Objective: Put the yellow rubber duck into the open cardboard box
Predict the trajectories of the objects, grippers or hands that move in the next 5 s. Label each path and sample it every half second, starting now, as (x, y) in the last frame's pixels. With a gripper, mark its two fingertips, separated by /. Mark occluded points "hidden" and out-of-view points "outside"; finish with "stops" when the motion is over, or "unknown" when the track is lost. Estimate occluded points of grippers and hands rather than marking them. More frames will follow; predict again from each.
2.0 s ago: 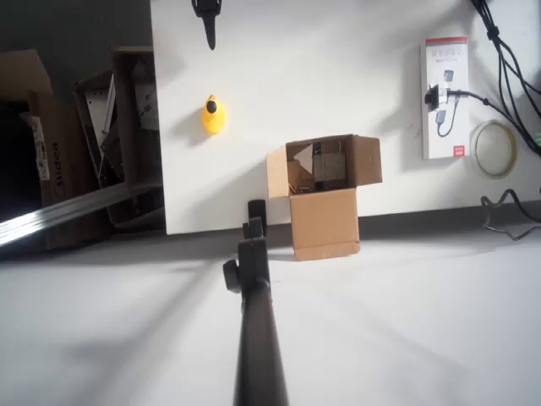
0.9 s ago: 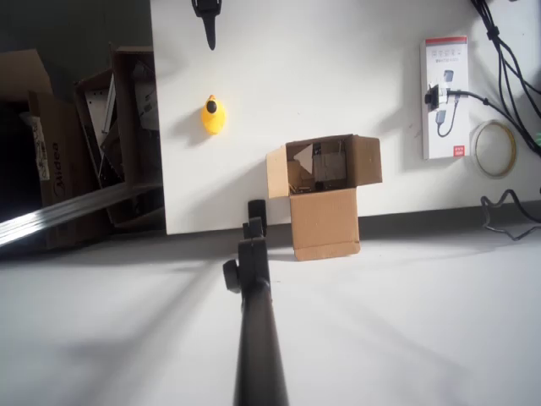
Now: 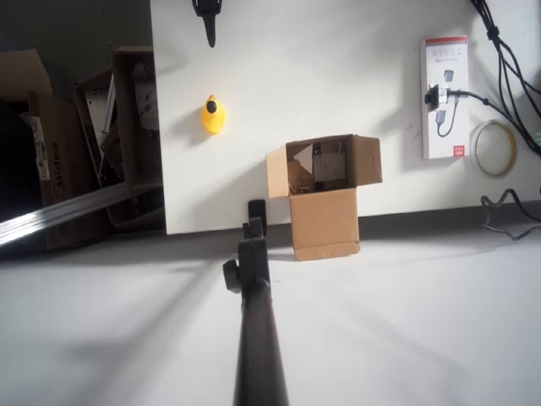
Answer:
yellow rubber duck: (213, 115) (213, 115) (213, 115) (213, 115) (213, 115) (213, 115) (213, 115) (213, 115) (220, 112) (260, 111) (289, 121)
black robot gripper: (212, 47)/(212, 44) (202, 45)/(201, 42) (205, 68)/(204, 65) (210, 98)/(209, 93) (213, 108)/(210, 95) (216, 118)/(212, 97) (216, 119)/(212, 99) (216, 116)/(212, 99) (222, 111)/(219, 96) (262, 107)/(256, 97) (292, 117)/(284, 110)

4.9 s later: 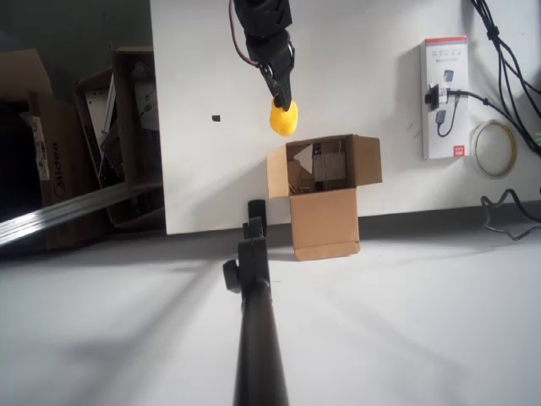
yellow rubber duck: (283, 115) (303, 136) (307, 149) (306, 161) (305, 173) stops
black robot gripper: (286, 111)/(278, 104) (305, 131)/(298, 125) (310, 142)/(302, 136) (311, 143)/(302, 134) (312, 144)/(301, 133) (291, 126)/(289, 122) (248, 98)/(247, 95) (212, 50)/(211, 48) (197, 28)/(197, 25) (195, 29)/(195, 27) (195, 36)/(195, 33)

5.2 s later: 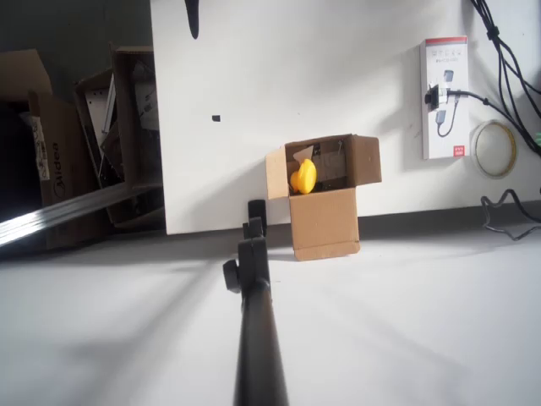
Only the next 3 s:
black robot gripper: (195, 38)/(195, 36) (206, 42)/(206, 39) (213, 47)/(212, 44) stops

